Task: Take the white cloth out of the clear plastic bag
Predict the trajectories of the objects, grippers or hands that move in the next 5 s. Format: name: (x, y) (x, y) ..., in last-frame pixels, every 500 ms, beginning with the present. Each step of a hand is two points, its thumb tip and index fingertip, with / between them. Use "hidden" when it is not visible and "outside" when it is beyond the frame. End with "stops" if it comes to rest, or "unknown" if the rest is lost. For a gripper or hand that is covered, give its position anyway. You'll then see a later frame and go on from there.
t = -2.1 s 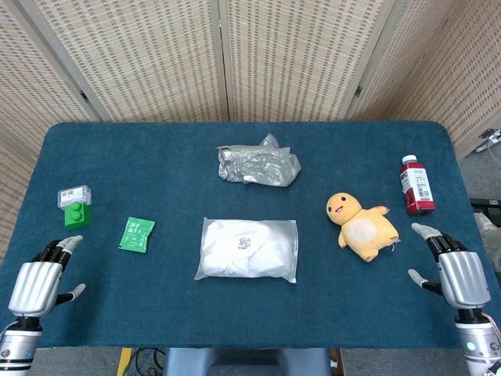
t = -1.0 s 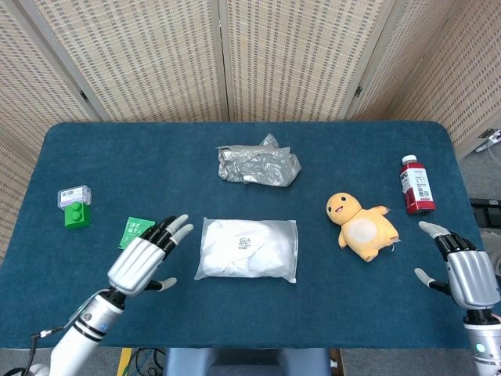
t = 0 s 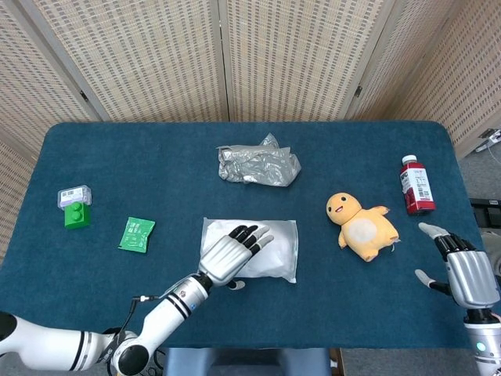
left hand: (243, 284)/(272, 237) (246, 280)/(275, 237) (238, 270)/(264, 228) (231, 262)/(255, 219) (234, 259)/(258, 219) (236, 260)/(257, 225) (237, 261)/(259, 227) (237, 259)/(258, 228) (237, 258)/(255, 233) (236, 258)/(254, 229) (238, 258)/(257, 225)
right hand: (416, 271)/(420, 224) (418, 273)/(422, 226) (417, 273)/(421, 227) (414, 273)/(417, 227) (410, 273)/(412, 227) (408, 274)/(410, 228) (405, 275)/(405, 229) (402, 275)/(402, 230) (393, 272)/(393, 230) (366, 262)/(367, 231) (331, 253)/(332, 232)

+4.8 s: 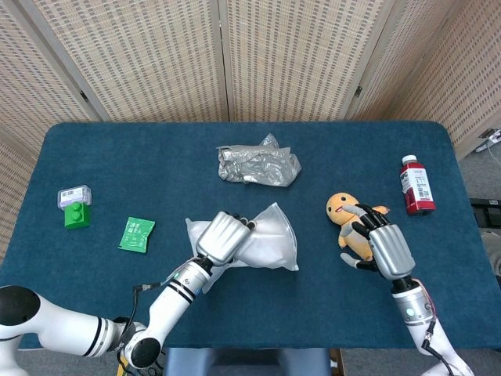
clear plastic bag: (243, 244) (247, 246) (250, 246) (250, 247) (249, 246) (244, 246) (238, 242) (246, 237) (254, 233) (258, 230) (260, 227)
white cloth: (247, 244) (249, 245) (252, 246) (253, 246) (251, 246) (246, 245) (241, 241) (248, 237) (257, 233) (260, 229) (262, 227)
left hand: (236, 257)/(255, 224) (239, 259)/(259, 226) (242, 261)/(261, 228) (243, 261)/(263, 227) (242, 261)/(262, 227) (235, 262)/(255, 228) (222, 264)/(239, 226) (211, 266)/(229, 229) (214, 272)/(236, 236) (228, 268)/(243, 252) (239, 264)/(250, 260)
right hand: (341, 255)/(343, 233) (316, 250)/(315, 230) (302, 252)/(299, 226) (298, 254)/(292, 224) (293, 251)/(285, 222) (288, 248)/(279, 218) (277, 244)/(269, 216) (277, 236)/(268, 210) (290, 230)/(281, 205) (297, 226)/(288, 201) (300, 224)/(291, 199)

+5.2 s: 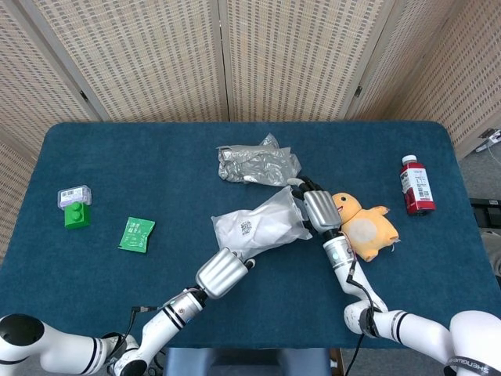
clear plastic bag: (261, 227) (261, 227) (261, 227) (262, 227) (263, 227) (263, 227) (262, 227) (262, 227) (261, 227) (252, 225) (230, 221)
white cloth: (262, 226) (263, 227) (263, 227) (264, 227) (265, 227) (265, 227) (264, 227) (264, 227) (263, 227) (264, 223) (272, 212)
left hand: (243, 262)/(253, 261) (245, 263)/(255, 264) (243, 262)/(251, 263) (237, 259)/(242, 259) (235, 257)/(238, 256) (236, 256)/(240, 255) (235, 256)/(239, 255) (235, 256)/(238, 255) (231, 256)/(234, 255) (214, 253)/(218, 250) (186, 245)/(189, 240)
right hand: (301, 223)/(292, 199) (301, 224)/(293, 199) (302, 224)/(294, 200) (303, 224)/(295, 199) (305, 223)/(297, 198) (305, 224)/(297, 199) (304, 224)/(296, 199) (304, 224)/(296, 199) (303, 223)/(296, 199) (302, 216)/(297, 195) (308, 203)/(302, 185)

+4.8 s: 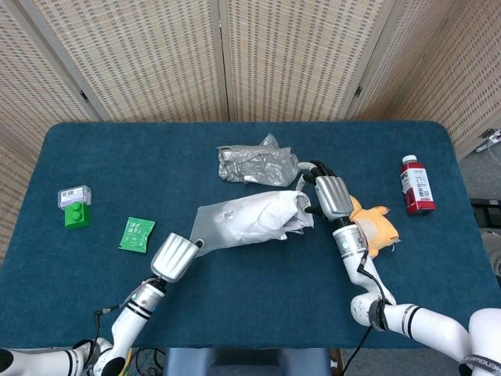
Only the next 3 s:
clear plastic bag: (241, 222) (213, 219) (198, 219) (196, 211) (193, 219) stops
white cloth: (268, 217) (278, 204) (291, 215) (289, 224) stops
left hand: (196, 247)/(200, 242) (169, 243)/(173, 237) (151, 243)/(156, 233) (149, 255)/(158, 228) (139, 258)/(145, 209) (98, 251)/(96, 213) (60, 269)/(56, 233)
right hand: (303, 208)/(297, 190) (315, 196)/(309, 177) (312, 197)/(309, 180) (298, 202)/(301, 188) (303, 215)/(300, 159) (347, 237)/(339, 187) (373, 262)/(369, 211)

